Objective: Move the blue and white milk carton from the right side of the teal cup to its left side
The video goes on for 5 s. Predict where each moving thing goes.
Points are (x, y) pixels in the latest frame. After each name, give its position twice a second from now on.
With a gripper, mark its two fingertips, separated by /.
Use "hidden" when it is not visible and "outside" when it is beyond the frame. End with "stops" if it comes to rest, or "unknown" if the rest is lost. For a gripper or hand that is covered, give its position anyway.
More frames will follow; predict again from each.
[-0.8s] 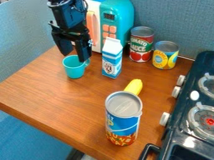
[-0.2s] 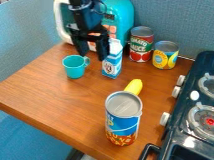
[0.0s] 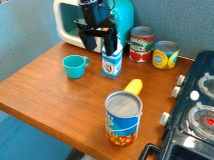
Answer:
blue and white milk carton: (112, 58) (112, 58) (112, 58) (112, 58) (112, 58) (112, 58) (112, 58) (112, 57) (101, 41) (71, 20) (48, 19)
black robot gripper: (91, 50)/(110, 55) (99, 42)/(119, 48) (102, 37)/(122, 43) (100, 35)/(120, 41) (97, 35)/(117, 41) (100, 41)/(119, 47) (101, 48)/(119, 54) (101, 49)/(119, 54) (88, 33)/(108, 36) (56, 12)/(77, 14) (34, 14)/(54, 16)

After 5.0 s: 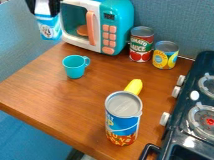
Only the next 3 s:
blue and white milk carton: (48, 19) (50, 40) (50, 44) (51, 46) stops
black robot gripper: (34, 14)/(54, 16) (38, 33)/(56, 36) (38, 37)/(56, 40) (38, 35)/(56, 39) (36, 30)/(56, 33) (42, 29)/(62, 33) (62, 43)/(82, 47)

